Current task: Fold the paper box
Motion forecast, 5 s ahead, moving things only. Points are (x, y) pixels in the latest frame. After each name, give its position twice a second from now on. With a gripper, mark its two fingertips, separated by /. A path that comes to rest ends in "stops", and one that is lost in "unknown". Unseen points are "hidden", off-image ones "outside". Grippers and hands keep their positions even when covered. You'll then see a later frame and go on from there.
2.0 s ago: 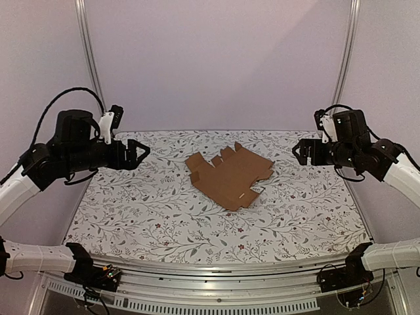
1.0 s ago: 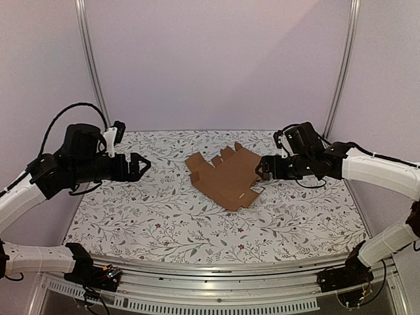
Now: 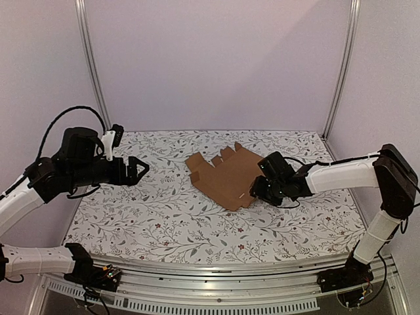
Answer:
brown cardboard box blank: (229, 177) (220, 179) (203, 185) (208, 213) (215, 215) (215, 216) (215, 216) (215, 216) (215, 216) (214, 216) (211, 215)
robot's left gripper: (126, 167)/(149, 168) (125, 167)/(148, 169) (118, 164)/(141, 165) (114, 166)/(137, 167) (114, 167)/(137, 169) (119, 169)/(142, 171) (128, 166)/(151, 167) (130, 168)/(153, 169) (130, 169)/(153, 170) (131, 170)/(154, 171) (132, 171)/(155, 173)
robot's right gripper: (251, 191)/(263, 196) (255, 196)/(255, 196) (248, 177)/(248, 177) (247, 181)/(247, 181) (245, 179)/(246, 177) (248, 178)/(256, 165) (264, 189)/(286, 181) (267, 208)/(286, 211) (258, 213)/(270, 223) (249, 211)/(256, 221) (248, 214)/(252, 220)

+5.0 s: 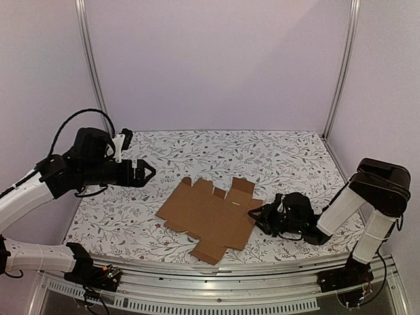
brown cardboard box blank: (211, 215) (208, 215) (205, 215) (200, 195) (212, 192) (232, 192) (248, 227) (253, 230) (241, 233) (232, 232) (228, 233)
robot's left gripper: (132, 171)/(155, 172) (134, 172)/(157, 173) (134, 168)/(158, 169) (128, 155)/(151, 157) (119, 153)/(142, 156) (111, 149)/(135, 152) (112, 148)/(136, 151) (125, 154)/(148, 157) (135, 171)/(158, 173) (157, 181)/(168, 180) (181, 185)/(181, 185)
robot's right gripper: (249, 214)/(252, 220) (247, 215)/(248, 218) (245, 216)/(245, 217) (237, 182)/(237, 182) (241, 164)/(241, 164) (255, 158)/(255, 158) (269, 187)/(269, 187) (257, 190)/(257, 190) (234, 194)/(234, 194) (220, 193)/(220, 193) (217, 197)/(217, 196)

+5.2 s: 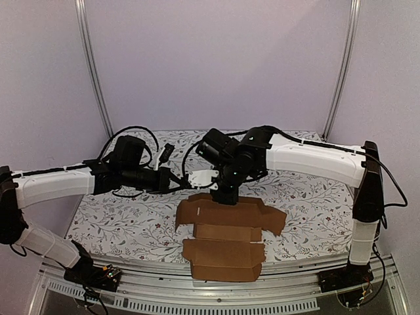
brown cardboard box blank: (227, 234) (223, 233) (218, 236) (214, 237) (213, 236) (217, 239) (222, 238) (224, 237) (224, 238) stops
robot's left gripper: (185, 186)/(185, 186) (191, 192)/(191, 192) (196, 196)/(196, 196) (198, 196)/(198, 196) (187, 190)/(187, 190) (169, 190)/(169, 190) (170, 205)/(170, 205) (180, 208)/(180, 208) (185, 210)/(185, 210) (184, 216)/(184, 216) (185, 220)/(185, 220)
robot's right gripper: (216, 197)/(216, 197) (213, 194)/(213, 194) (212, 195)/(212, 194) (213, 197)/(213, 196) (216, 194)/(216, 194) (217, 199)/(217, 199) (215, 198)/(215, 197) (213, 194)/(213, 194) (213, 198)/(213, 198) (210, 206)/(210, 205) (211, 208)/(211, 208)

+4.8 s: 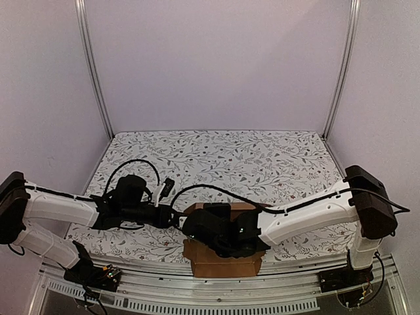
brown cardboard box blank: (226, 238) (228, 240) (230, 242) (233, 246) (237, 249) (238, 249) (240, 249) (243, 250) stops
robot's left gripper: (184, 219)/(184, 219) (188, 222)/(188, 222) (187, 225)/(192, 227) (191, 226)/(196, 229) (195, 228)/(200, 232) (195, 223)/(200, 228) (198, 228)/(204, 234) (199, 232)/(207, 241) (204, 230)/(213, 241) (206, 228)/(217, 239) (217, 229)/(226, 242)
robot's right gripper: (210, 207)/(210, 207) (211, 210)/(211, 209) (212, 215)/(212, 215) (216, 217)/(216, 217) (221, 217)/(221, 217) (225, 217)/(225, 216) (227, 218)/(227, 218) (227, 220)/(227, 220) (229, 220)/(230, 220) (233, 221)/(234, 221) (235, 217)/(235, 217)

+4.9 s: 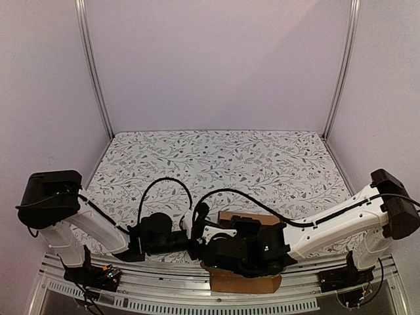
brown cardboard box blank: (246, 251) (244, 249) (240, 251) (236, 252) (236, 251) (236, 251) (237, 251) (238, 250) (240, 250) (242, 248) (244, 247)
robot's left gripper: (216, 229)/(226, 242) (217, 221)/(228, 234) (216, 218)/(226, 228) (213, 221)/(220, 227) (215, 218)/(220, 223) (213, 213)/(222, 222) (218, 211)/(227, 221) (218, 213)/(227, 223) (222, 209)/(231, 219) (222, 210)/(231, 220) (222, 214)/(230, 222)
robot's right gripper: (234, 217)/(234, 217) (235, 217)/(235, 216) (232, 218)/(232, 218) (226, 226)/(231, 214) (224, 218)/(234, 201) (237, 194)/(241, 190) (238, 198)/(238, 198) (234, 208)/(234, 208) (231, 208)/(231, 208) (227, 211)/(227, 211) (226, 213)/(226, 213)

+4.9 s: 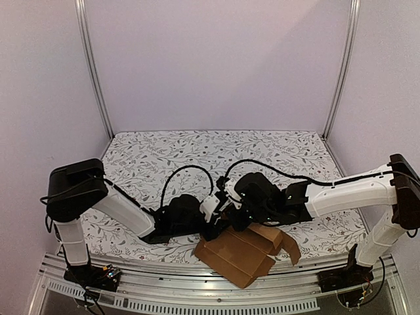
brown cardboard box blank: (245, 247) (242, 246) (237, 247) (233, 248) (233, 248) (234, 247) (234, 247) (235, 248) (236, 249) (237, 247) (238, 244)
robot's left gripper: (222, 213)/(230, 222) (227, 215)/(231, 219) (229, 216)/(229, 216) (225, 218)/(226, 219) (226, 219)/(226, 220) (225, 217)/(230, 222) (225, 213)/(233, 222) (222, 210)/(230, 218) (229, 208)/(237, 215) (233, 210)/(239, 217) (238, 212)/(238, 212)
robot's right gripper: (227, 213)/(227, 213) (226, 214)/(227, 214) (226, 213)/(230, 211) (243, 207)/(251, 202) (236, 215)/(245, 211) (235, 212)/(241, 209) (235, 213)/(240, 211) (240, 213)/(244, 212) (243, 214)/(247, 213) (243, 214)/(248, 213) (243, 210)/(247, 210)

